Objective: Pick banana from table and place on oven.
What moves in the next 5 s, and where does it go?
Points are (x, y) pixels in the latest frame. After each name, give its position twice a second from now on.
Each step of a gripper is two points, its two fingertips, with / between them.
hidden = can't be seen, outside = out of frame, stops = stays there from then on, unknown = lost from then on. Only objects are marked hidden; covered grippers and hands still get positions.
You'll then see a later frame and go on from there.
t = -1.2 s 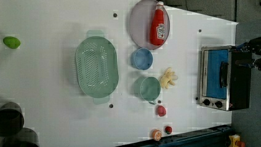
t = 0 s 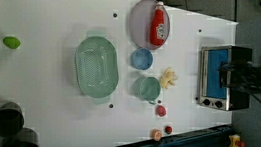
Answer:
peeled toy banana: (168, 78) (168, 78) (168, 79) (168, 79) (168, 80) (170, 80) (194, 78) (228, 76) (257, 76) (256, 82) (252, 84)
black robot gripper: (216, 69)/(223, 86) (182, 74)/(193, 88) (172, 74)/(182, 86) (165, 73)/(174, 85) (162, 79)/(169, 85) (165, 79)/(170, 83) (192, 77)/(196, 81) (227, 73)/(231, 78) (256, 72)/(260, 78) (253, 80)/(259, 86) (253, 80)/(259, 89)

